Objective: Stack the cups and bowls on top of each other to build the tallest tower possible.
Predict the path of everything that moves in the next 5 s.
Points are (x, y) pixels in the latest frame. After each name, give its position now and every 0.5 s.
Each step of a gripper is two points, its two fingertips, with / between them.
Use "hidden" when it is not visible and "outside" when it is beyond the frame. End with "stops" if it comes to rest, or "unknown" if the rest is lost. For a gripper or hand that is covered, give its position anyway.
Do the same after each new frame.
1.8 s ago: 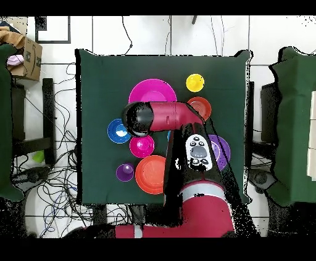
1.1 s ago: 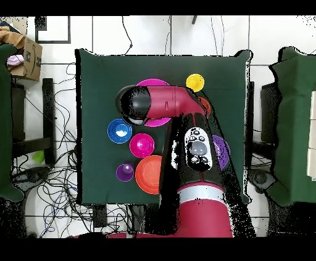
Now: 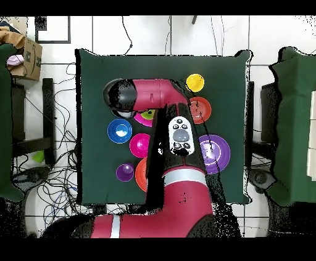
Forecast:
green cup: (148, 110) (148, 110) (149, 110) (149, 110) (150, 109) (151, 106) (152, 103) stops
gripper: (132, 101)/(141, 105) (135, 99)/(144, 103) (137, 99)/(146, 103) (137, 102)/(146, 105) (140, 101)/(149, 104) (143, 95)/(152, 99) (144, 91)/(152, 95) stops

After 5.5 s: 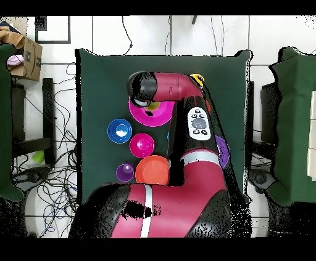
gripper: (145, 90)/(153, 94) (147, 90)/(156, 94) (145, 93)/(154, 97) (145, 93)/(154, 97) (152, 92)/(162, 96) (173, 95)/(183, 100) (178, 96)/(188, 101) (173, 94)/(183, 99) (171, 93)/(181, 98) (170, 88)/(179, 93) (168, 88)/(177, 92)

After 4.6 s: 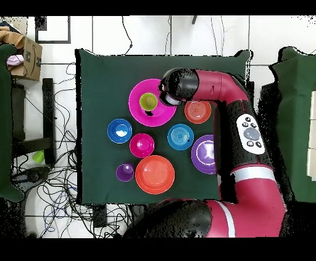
gripper: (168, 88)/(177, 92) (168, 86)/(177, 90) (172, 87)/(181, 91) (185, 83)/(196, 87) (203, 73)/(214, 77) (201, 77)/(212, 79) (187, 77)/(197, 79) (185, 80)/(195, 82) (183, 84)/(193, 86) (180, 86)/(190, 88) (182, 84)/(191, 86)

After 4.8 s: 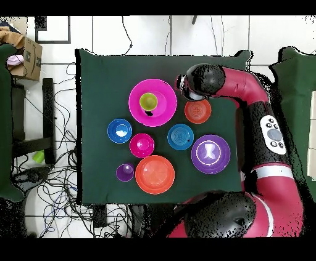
gripper: (181, 84)/(191, 86) (186, 84)/(196, 86) (191, 93)/(200, 95) (193, 115)/(203, 116) (200, 134)/(210, 136) (204, 139)/(213, 141) (210, 145)/(220, 146) (219, 147)/(228, 149) (215, 149)/(224, 150) (209, 149)/(218, 150) (211, 150)/(220, 151)

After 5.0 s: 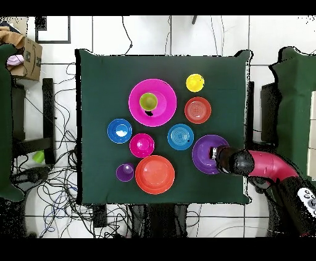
gripper: (211, 150)/(220, 151) (212, 149)/(221, 150) (213, 148)/(222, 149) (217, 148)/(226, 149) (218, 143)/(227, 144) (221, 139)/(230, 140) (217, 139)/(226, 140) (213, 141)/(222, 142) (213, 141)/(222, 142) (216, 142)/(219, 142) (216, 142)/(219, 142)

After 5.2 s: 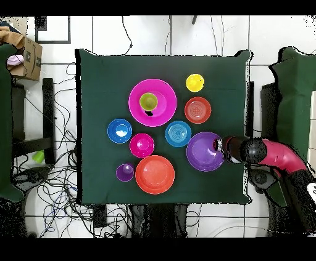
large purple bowl: (206, 152) (206, 148) (206, 148) (202, 149) (192, 145) (174, 139) (160, 134) (158, 121) (149, 112) (140, 108) (140, 102)
gripper: (217, 143)/(219, 144) (222, 146)/(222, 146) (223, 146)/(223, 146) (221, 150)/(221, 150) (212, 144)/(212, 144) (190, 135)/(190, 135) (177, 129)/(177, 129) (175, 116)/(175, 116) (164, 109)/(164, 109) (156, 104)/(156, 104) (156, 99)/(156, 99)

